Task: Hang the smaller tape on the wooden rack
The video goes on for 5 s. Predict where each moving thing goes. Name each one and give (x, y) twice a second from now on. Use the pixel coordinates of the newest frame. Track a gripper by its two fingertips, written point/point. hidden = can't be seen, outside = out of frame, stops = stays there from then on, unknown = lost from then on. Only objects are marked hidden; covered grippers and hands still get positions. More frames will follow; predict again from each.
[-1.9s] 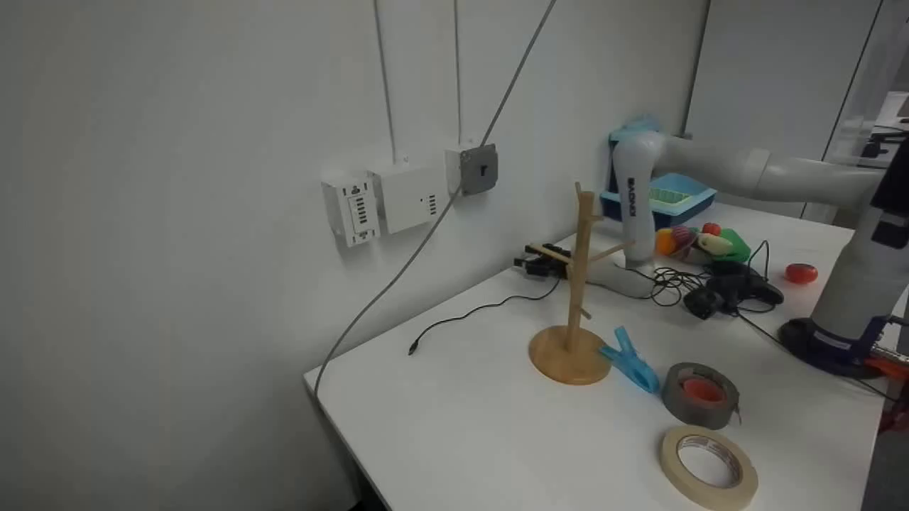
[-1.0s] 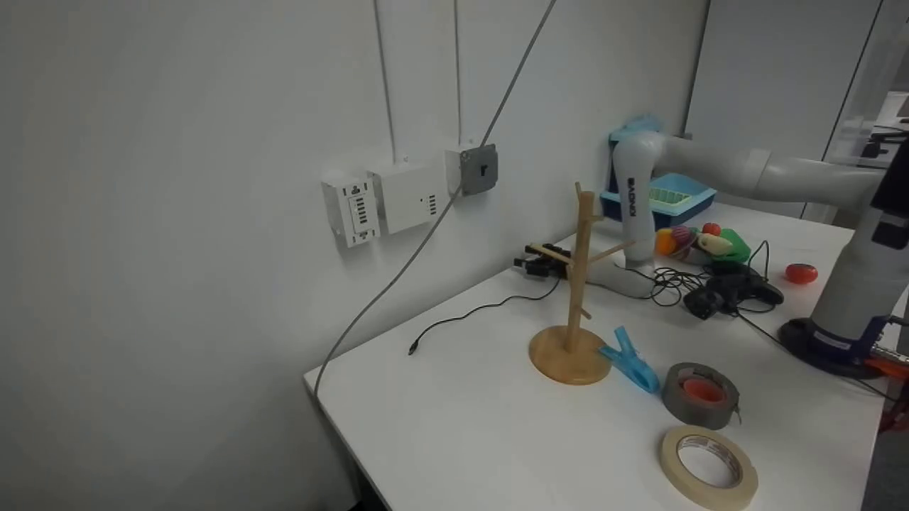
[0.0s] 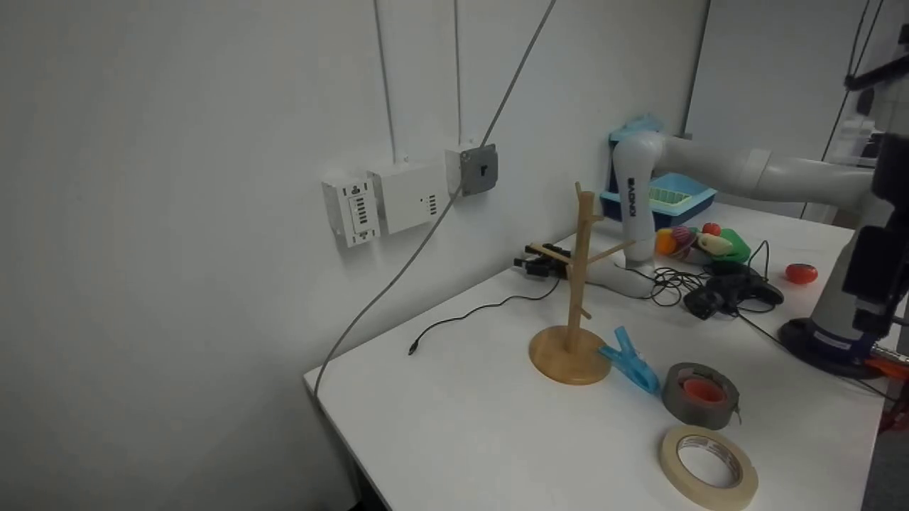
gripper: outside/(872, 327) (894, 368)/(838, 394) (892, 387)/(835, 411) (893, 388)/(835, 412) (895, 433)/(836, 461) (859, 459)/(795, 480) (828, 462)/(762, 476) (801, 456)/(735, 464) (788, 456)/(721, 461) (783, 464)/(718, 467) (765, 472)/(732, 472)

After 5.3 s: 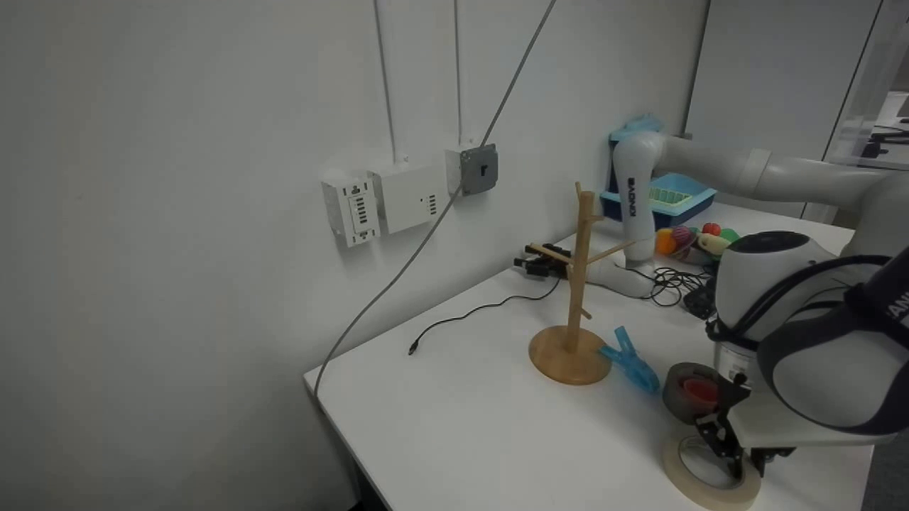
beige masking tape roll: (712, 470) (706, 465) (703, 449) (708, 422) (704, 385) (710, 352) (716, 325) (718, 321) (715, 317) (704, 296) (687, 258)
gripper: (755, 471)/(737, 471) (750, 464)/(731, 465) (749, 447)/(730, 448) (752, 422)/(734, 423) (748, 384)/(730, 385) (753, 353)/(735, 353) (757, 330)/(739, 329) (761, 327)/(742, 326) (760, 330)/(742, 329) (745, 300)/(727, 298) (725, 261)/(709, 259)

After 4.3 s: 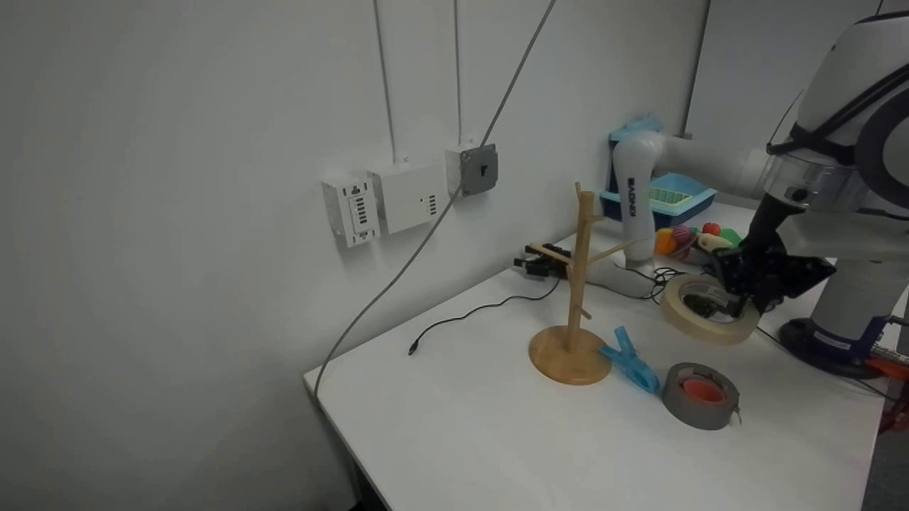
beige masking tape roll: (710, 308) (693, 271) (676, 234) (660, 208) (651, 198) (645, 195) (641, 201) (640, 217) (638, 230) (635, 234) (629, 248)
gripper: (752, 314)/(734, 313) (731, 272)/(714, 270) (713, 242)/(697, 239) (695, 217)/(679, 213) (684, 211)/(669, 207) (677, 210)/(662, 204) (675, 211)/(661, 205) (675, 229)/(661, 224) (671, 244)/(657, 239) (668, 247)/(654, 242) (663, 260)/(649, 256)

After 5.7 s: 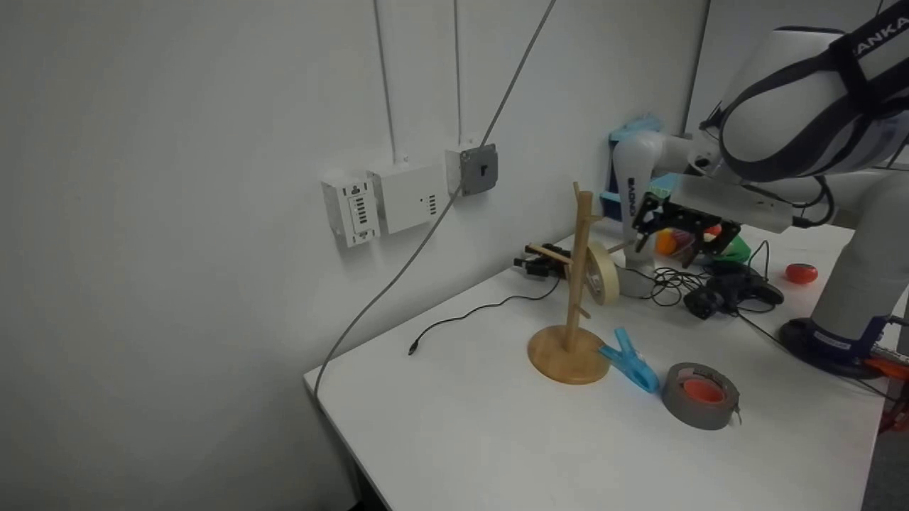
gripper: (682, 264)/(640, 251) (691, 261)/(640, 244) (695, 235)/(644, 219) (698, 197)/(648, 179) (707, 176)/(656, 158) (707, 178)/(657, 162) (710, 205)/(659, 192) (730, 211)/(680, 199) (757, 214)/(706, 201) stops

